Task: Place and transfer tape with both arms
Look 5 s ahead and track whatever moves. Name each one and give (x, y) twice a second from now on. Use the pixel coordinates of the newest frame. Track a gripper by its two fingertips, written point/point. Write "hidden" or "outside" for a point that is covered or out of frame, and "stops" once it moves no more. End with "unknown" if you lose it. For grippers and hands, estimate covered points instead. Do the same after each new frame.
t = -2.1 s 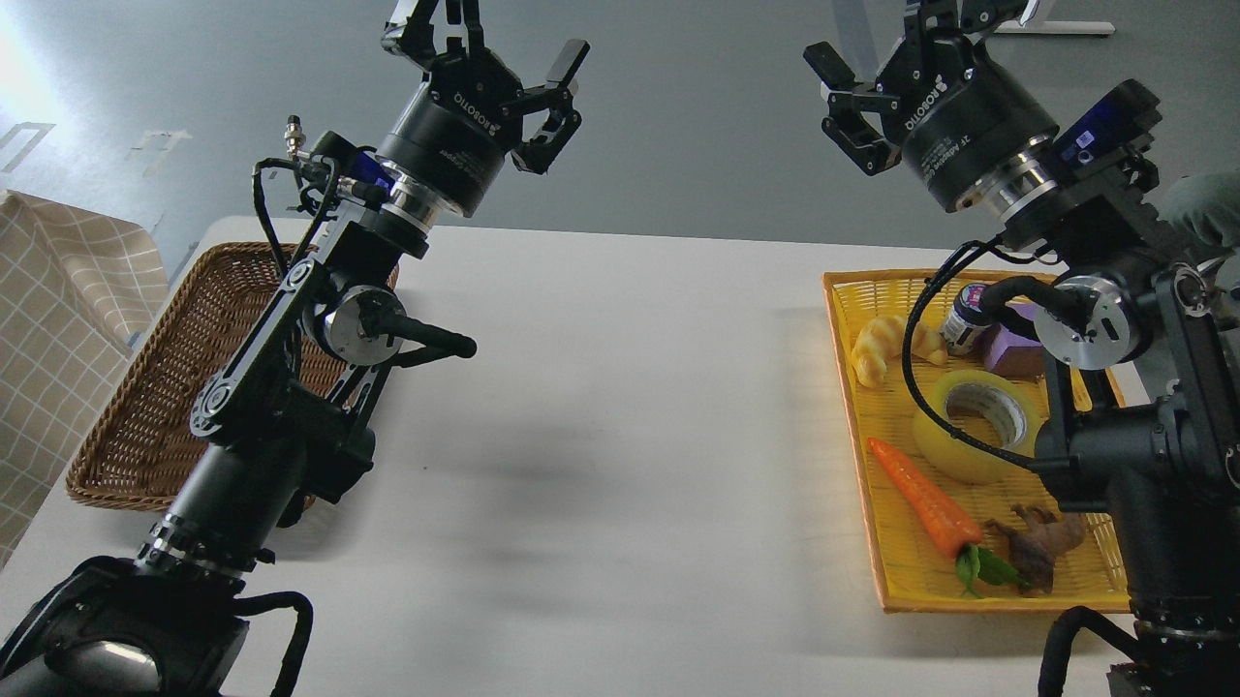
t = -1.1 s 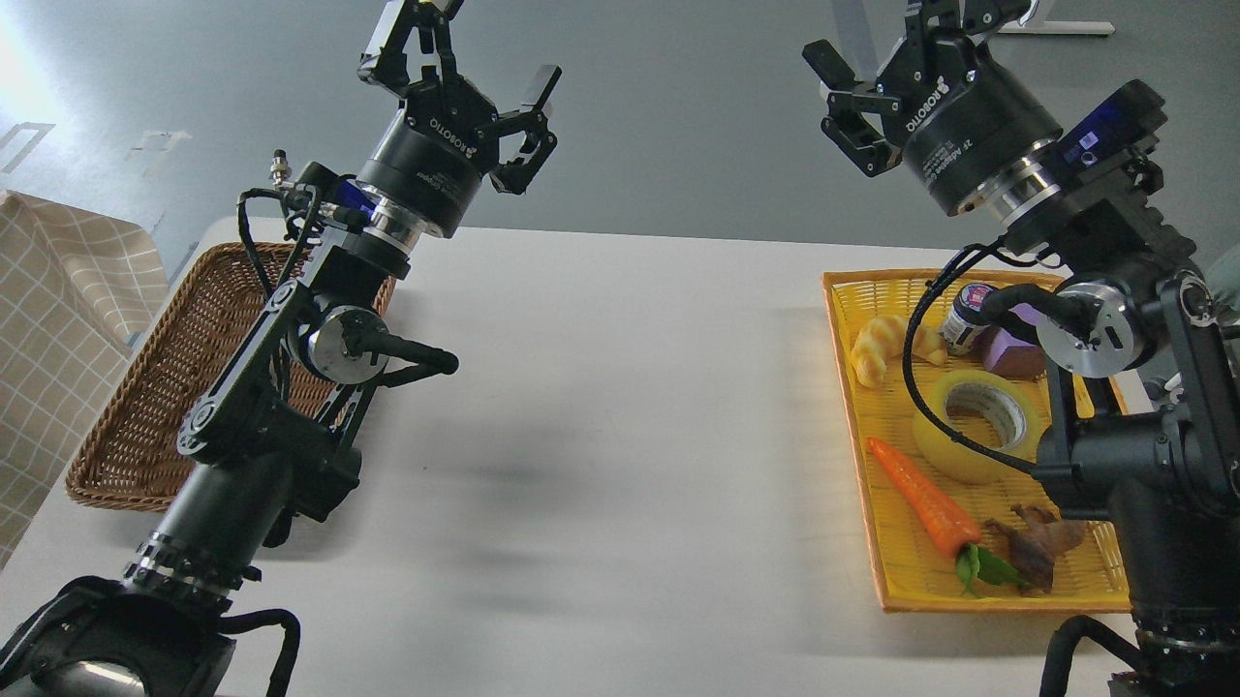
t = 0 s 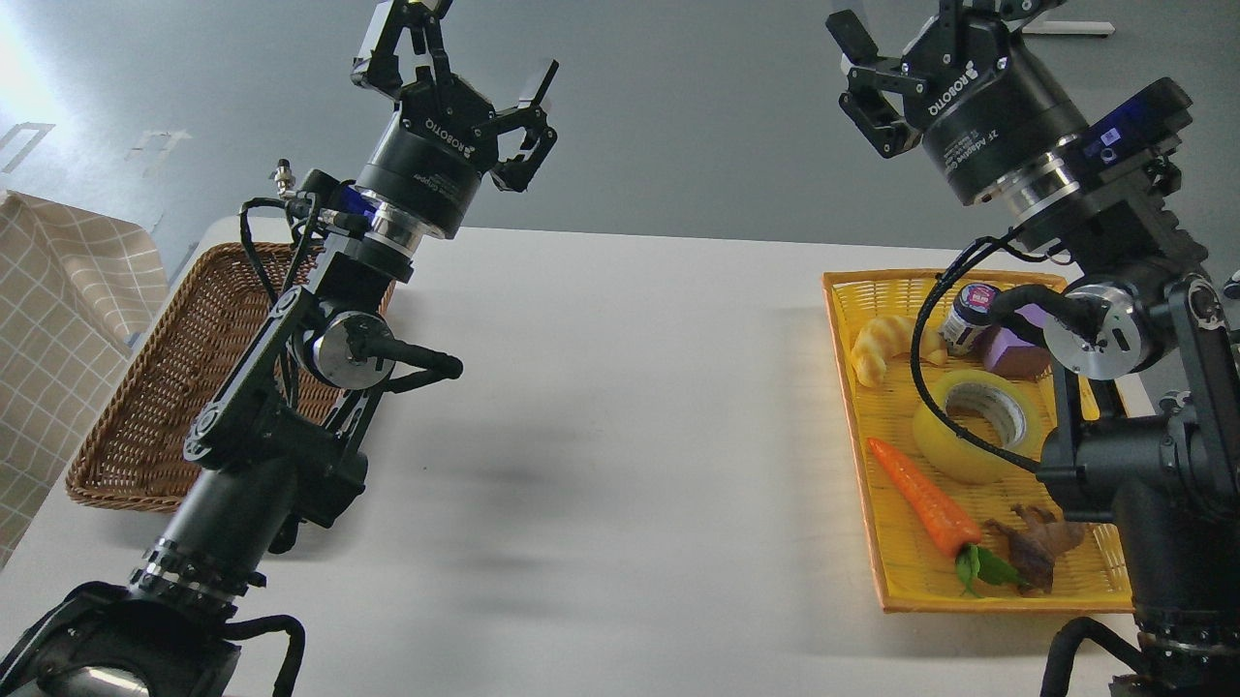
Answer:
robot's left gripper: outside/(542, 58) outside/(543, 61) outside/(544, 63) (469, 1)/(549, 82) (485, 20)/(557, 101) (489, 33)/(559, 112) (481, 38)/(551, 116) stops
robot's right gripper: outside/(840, 7) outside/(840, 7) outside/(831, 3) outside/(985, 21) (1109, 112)/(1172, 149) (1060, 253)/(1144, 259) (1033, 321)/(1111, 334) (1030, 365)/(1105, 378) (1005, 395)/(1077, 404) (997, 408)/(1066, 414) (982, 412)/(1049, 417)

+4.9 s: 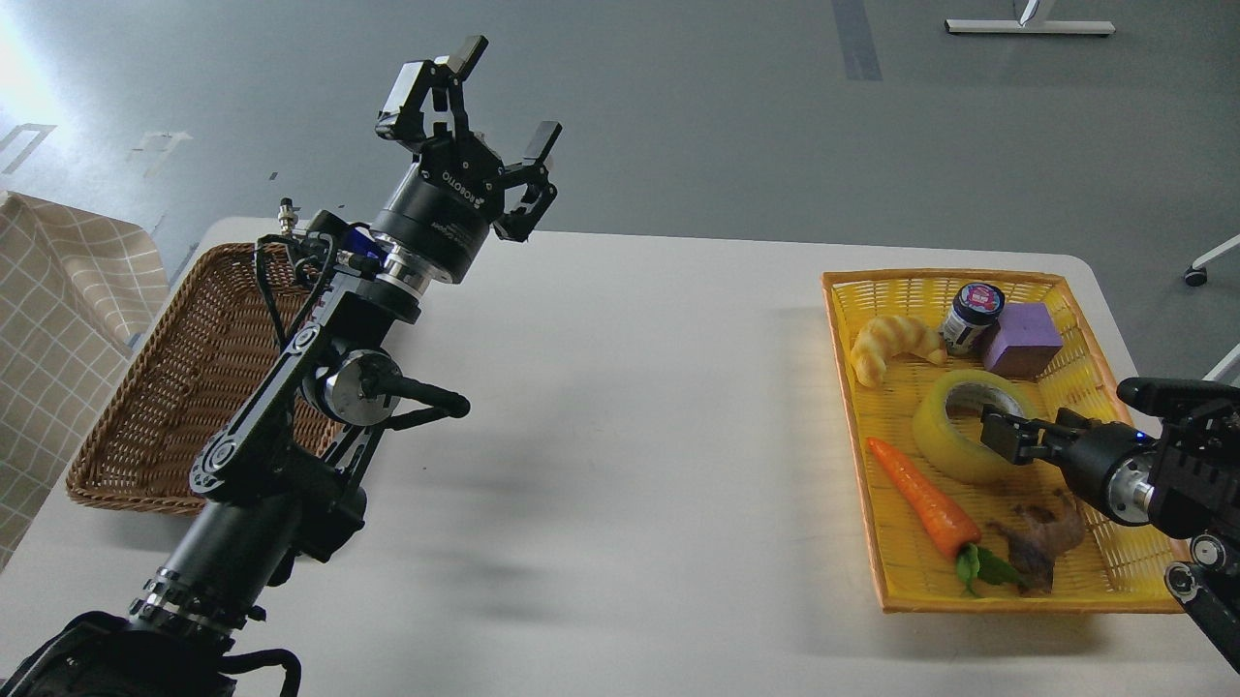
yellow tape roll: (976, 426) (976, 426) (972, 418) (962, 383) (915, 300) (767, 287) (677, 350) (640, 356) (643, 363) (640, 367) (641, 385)
robot's left gripper: (476, 41)/(547, 119) (471, 43)/(541, 121) (468, 48)/(539, 124) (469, 52)/(538, 128) (470, 49)/(540, 126) (467, 48)/(537, 124) (460, 48)/(531, 124) (454, 47)/(526, 123) (444, 49)/(516, 124) stops
robot's right gripper: (984, 412)/(1051, 417) (991, 411)/(1028, 413) (998, 411)/(1015, 411) (1000, 371)/(1016, 371) (951, 277)/(967, 276) (795, 266)/(810, 263) (697, 329)/(711, 325) (656, 336)/(670, 332) (661, 347)/(675, 343) (657, 349)/(675, 344) (647, 351)/(678, 343)

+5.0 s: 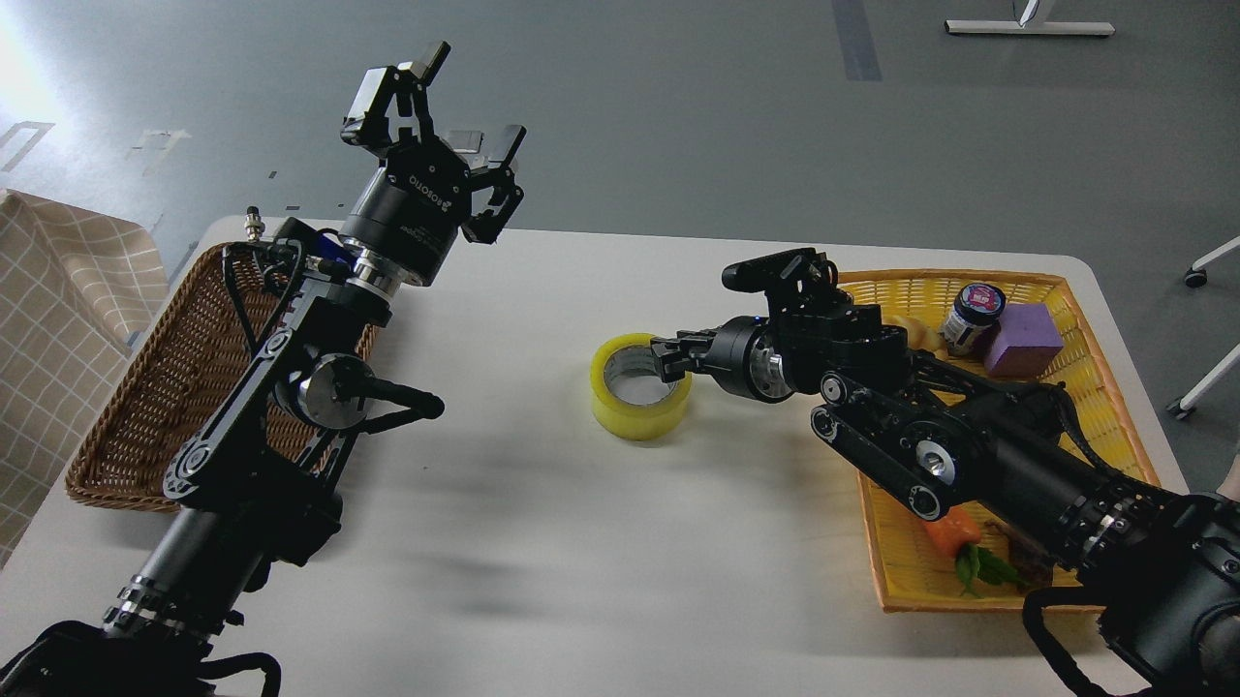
robot's left gripper: (439, 47)/(511, 123) (437, 54)/(509, 129) (436, 57)/(507, 132) (437, 56)/(508, 130) (435, 52)/(508, 126) (411, 41)/(490, 115) (413, 41)/(493, 114) (430, 37)/(505, 111) (391, 16)/(473, 90) outside/(440, 68) outside/(441, 47)
robot's right gripper: (648, 351)/(678, 343) (630, 296)/(696, 293) (600, 160)/(667, 175) (699, 25)/(744, 75) outside/(842, 47) outside/(1043, 11) outside/(1068, 82) outside/(1133, 38) outside/(1122, 47) outside/(1119, 55) outside/(1105, 76)

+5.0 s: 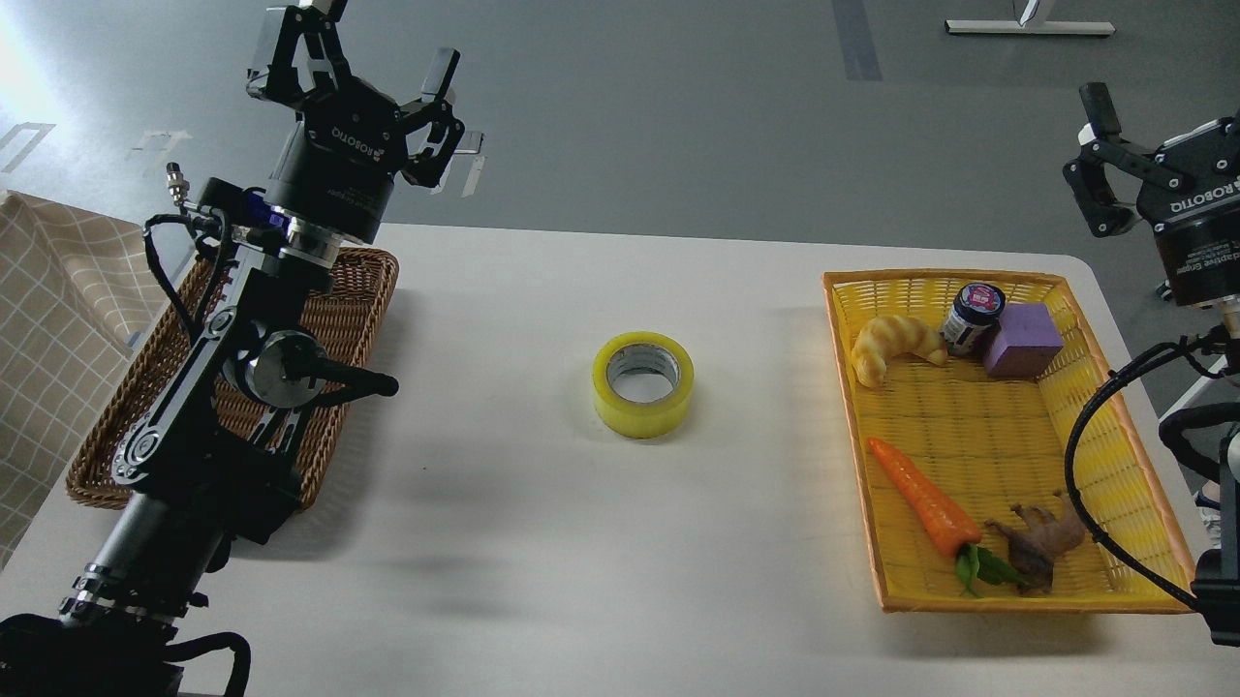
robot's left gripper: outside/(441, 47) outside/(464, 41) outside/(488, 66) (505, 14)/(518, 77) (613, 131)/(566, 144) (619, 252)/(556, 242) (616, 335)/(552, 318) (623, 346)/(556, 329) (633, 351)/(567, 333) (637, 363)/(572, 344) (627, 359)/(564, 347)
robot's right gripper: outside/(1104, 76) (1196, 1)/(1052, 84) outside/(1047, 80) outside/(1048, 80) outside/(1044, 81) outside/(1040, 68) outside/(1044, 56) outside/(1050, 65) (1201, 1)/(1051, 82) outside/(1073, 78) outside/(1073, 79)

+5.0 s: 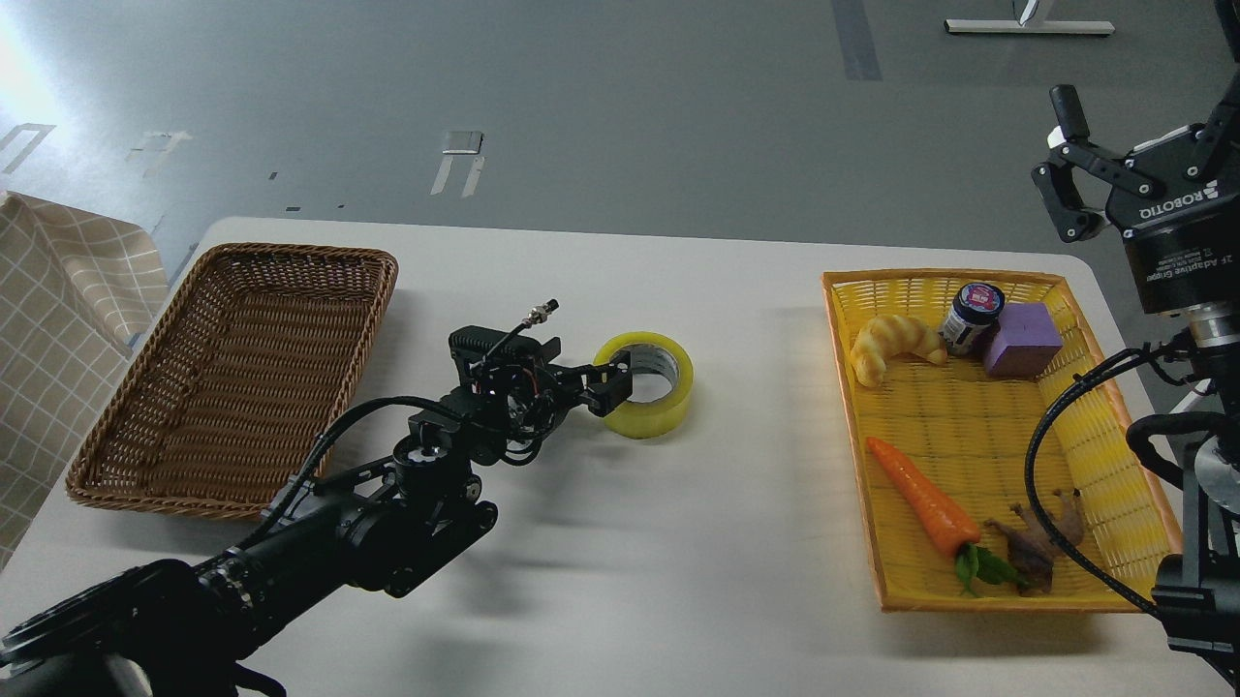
yellow tape roll: (643, 383) (643, 383) (638, 383) (644, 386) (650, 388) (652, 390) (645, 388) (617, 355) (548, 286) (386, 226) (275, 311)
robot's left gripper: (628, 359)/(564, 346) (635, 361)/(589, 345) (624, 366)/(592, 355) (643, 362)/(610, 352) (653, 346)/(619, 337) (653, 363)/(619, 353) (625, 362)/(618, 359) (593, 320)/(584, 317) (528, 257)/(518, 252) (348, 191)/(335, 184) (238, 286)/(223, 281)
robot's right gripper: outside/(1072, 79) (1230, 1)/(1073, 82) (1229, 14)/(1075, 94) (1223, 31)/(1073, 109) (1229, 29)/(1080, 109) (1234, 28)/(1084, 108) (1232, 32)/(1083, 112) (1228, 41)/(1081, 119) (1230, 42)/(1083, 119) outside/(1098, 122) (1227, 89)/(1087, 160)

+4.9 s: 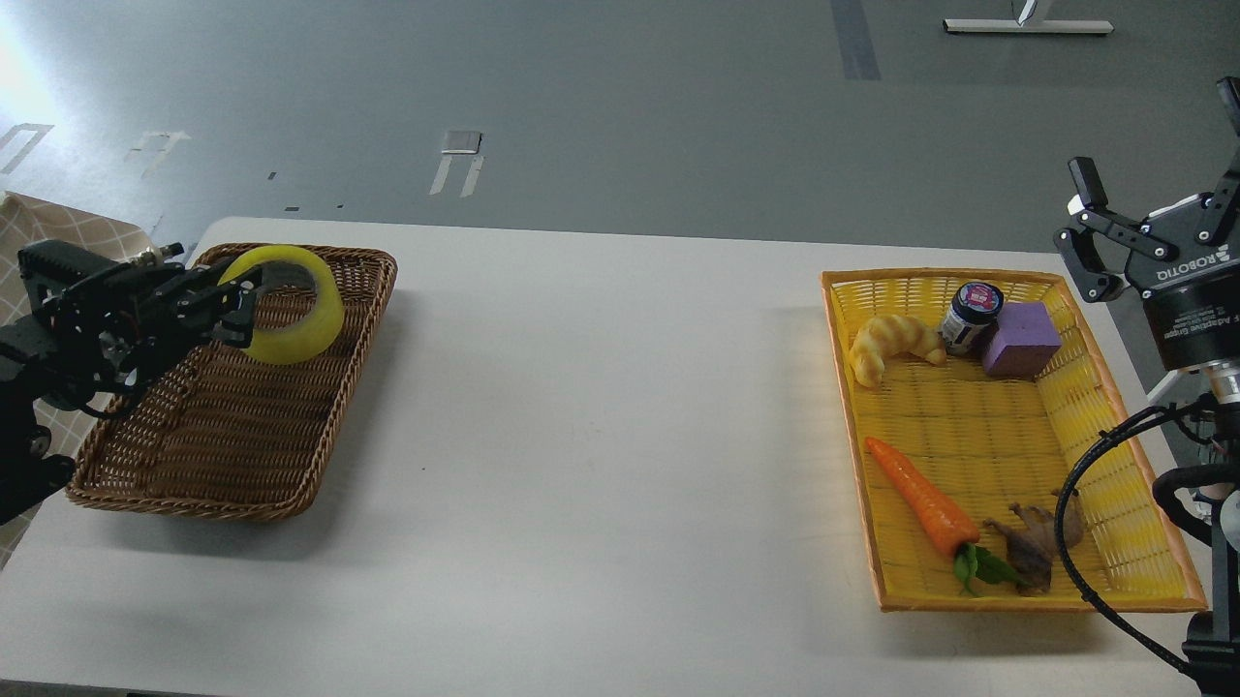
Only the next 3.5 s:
yellow tape roll: (281, 304) (250, 345) (263, 364) stops
robot's left gripper: (259, 267)/(245, 262) (224, 319)/(204, 314) (257, 332)/(186, 313) (260, 302)/(187, 284) (298, 103)/(258, 141) outside outside outside
robot's right gripper: (1232, 78)/(1089, 150) (1207, 109)/(1075, 179) (1204, 114)/(1074, 184) (1203, 114)/(1074, 184) (1204, 110)/(1074, 180) (1234, 92)/(1096, 164) outside/(1099, 77) outside/(950, 35)

